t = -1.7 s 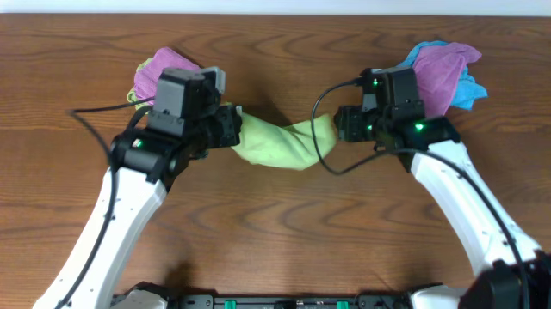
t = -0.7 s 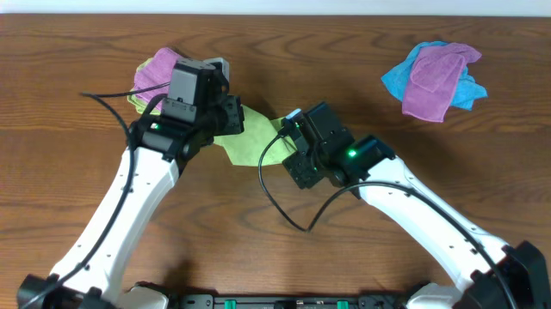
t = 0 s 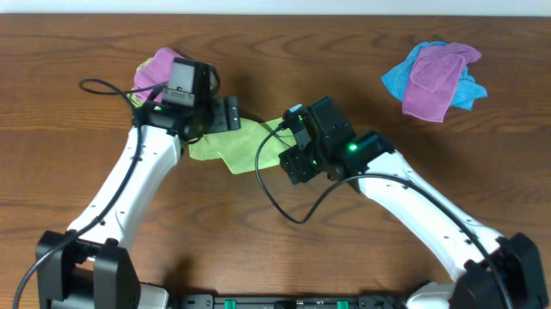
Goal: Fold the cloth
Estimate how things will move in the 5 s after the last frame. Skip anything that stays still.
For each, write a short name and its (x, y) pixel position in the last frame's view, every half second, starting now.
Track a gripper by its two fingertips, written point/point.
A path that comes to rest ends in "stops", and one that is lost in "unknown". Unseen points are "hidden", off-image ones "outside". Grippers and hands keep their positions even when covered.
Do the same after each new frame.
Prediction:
green cloth: (248, 140) (248, 140) (248, 140) (248, 140) (248, 140) (246, 137) (237, 169) (261, 197) (267, 202) stops
robot's left gripper: (196, 116)/(235, 111) (190, 127)/(228, 123) (150, 134)/(187, 123) (145, 136)/(180, 122) (147, 135)/(182, 121) (148, 135)/(183, 120) (147, 130)/(182, 115) (150, 129)/(185, 114) (161, 128)/(193, 113) (169, 131)/(200, 117) (171, 131)/(201, 117)
robot's right gripper: (279, 165)/(304, 150) (261, 167)/(284, 155) (251, 176)/(269, 160) (236, 179)/(251, 163) (236, 173)/(247, 162) (250, 152)/(250, 152) (276, 177)/(276, 177) (295, 233)/(306, 222) (286, 225)/(321, 206) (315, 182)/(345, 181) (313, 172)/(336, 172)

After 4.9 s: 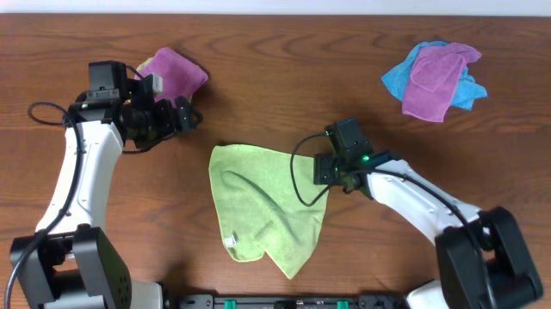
green cloth: (267, 203) (268, 202) (269, 201) (281, 179) (294, 157) (296, 153) stops
robot's left gripper: (171, 131)/(201, 117) (173, 131)/(202, 117) (173, 131)/(203, 117) (180, 130)/(210, 117) (191, 148)/(218, 132) (239, 188)/(261, 171) (251, 219)/(271, 199) (261, 224)/(278, 200) (274, 222)/(294, 197) (276, 211)/(290, 196) (277, 206)/(278, 206)
robot's right gripper: (314, 170)/(339, 171) (314, 174)/(330, 174) (318, 156)/(318, 156) (315, 95)/(348, 91) (331, 126)/(372, 125) (351, 160)/(391, 165) (357, 167)/(398, 173) (355, 168)/(395, 174) (352, 168)/(391, 173) (348, 169)/(387, 174) (346, 169)/(385, 174)

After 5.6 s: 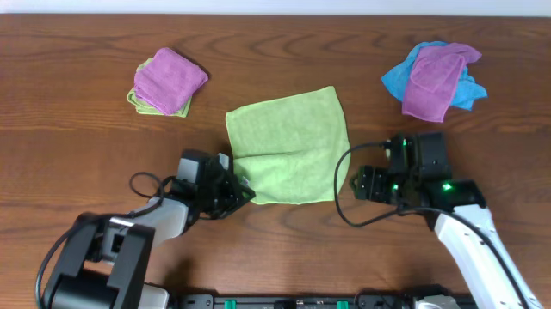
green cloth: (289, 149) (288, 147) (287, 147) (287, 147) (290, 150) (291, 151) (291, 152) (291, 152) (289, 153) (293, 162) (297, 167)
robot's left gripper: (254, 194)/(255, 194) (251, 186)/(251, 186) (250, 185)/(251, 185) (251, 184)/(251, 184) (241, 178)/(242, 177) (240, 177)/(240, 177) (241, 177)/(241, 177) (241, 177)/(241, 177) (241, 177)/(241, 177) (243, 185)/(243, 185) (241, 191)/(241, 191)
robot's right gripper: (350, 182)/(380, 187) (337, 181)/(356, 188) (334, 181)/(342, 186) (334, 181)/(334, 181) (342, 176)/(350, 179) (348, 200)/(364, 207) (343, 198)/(360, 206) (332, 185)/(346, 193) (326, 190)/(326, 190) (335, 202)/(335, 202) (341, 200)/(341, 200)

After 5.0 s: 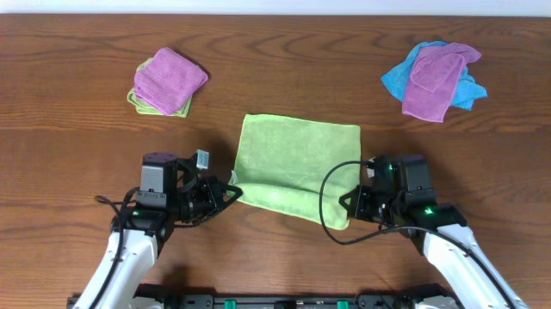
green cloth: (297, 167) (300, 155) (303, 147) (305, 138) stops
robot's left gripper: (241, 191)/(241, 191) (235, 161)/(235, 161) (245, 122)/(245, 122) (247, 114)/(248, 114) (253, 127)/(253, 127) stops
robot's right gripper: (341, 200)/(341, 200) (347, 177)/(347, 177) (349, 161)/(349, 161) (354, 135)/(354, 135) (351, 126)/(359, 129) (344, 139)/(360, 144) (347, 153)/(356, 157) (343, 159)/(356, 164) (349, 143)/(361, 148) (354, 136)/(363, 139) (358, 133)/(358, 133)

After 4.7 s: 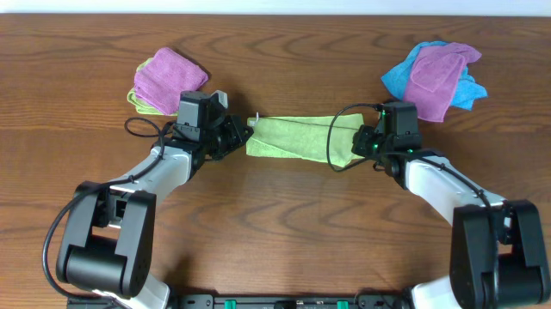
green cloth: (307, 138) (307, 136) (309, 133) (308, 134) (308, 135) (308, 135) (308, 135) (307, 135) (306, 132) (298, 131) (288, 130)
robot's left gripper: (252, 130)/(252, 130) (252, 130)/(253, 130) (253, 131)/(253, 130) (239, 131)/(254, 124) (257, 106)/(257, 106) (264, 127)/(264, 127) (267, 134)/(268, 134) stops
robot's right gripper: (355, 136)/(361, 138) (358, 122)/(358, 122) (348, 115)/(365, 119) (344, 108)/(369, 113) (352, 125)/(383, 141) (359, 125)/(387, 144) (356, 122)/(383, 140) (346, 125)/(366, 141) (340, 128)/(340, 128) (333, 110)/(333, 110) (299, 119)/(299, 119)

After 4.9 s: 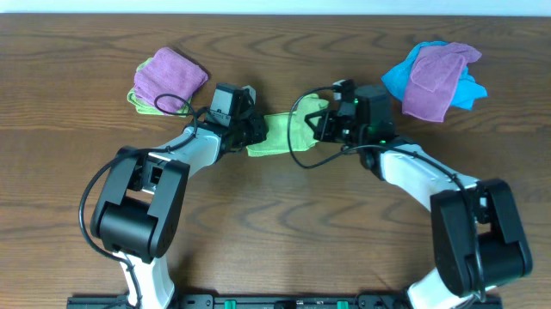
green cloth: (289, 130) (282, 130) (274, 130) (270, 132) (266, 135) stops
robot's left gripper: (267, 129)/(268, 129) (266, 124)/(266, 124) (233, 106)/(234, 106) (213, 106)/(214, 105) (211, 106)/(212, 106) (211, 106)/(212, 106) (192, 102)/(226, 95) (174, 105)/(210, 94) (164, 114)/(197, 98) (182, 141)/(211, 123) (205, 155)/(227, 136)
robot's right gripper: (304, 118)/(304, 118) (289, 118)/(289, 118) (277, 116)/(277, 116) (264, 128)/(272, 127) (245, 127)/(263, 124) (245, 127)/(263, 124) (236, 149)/(255, 146) (233, 144)/(262, 139) (276, 111)/(308, 109) (364, 139)/(403, 136) (379, 191)/(420, 186)

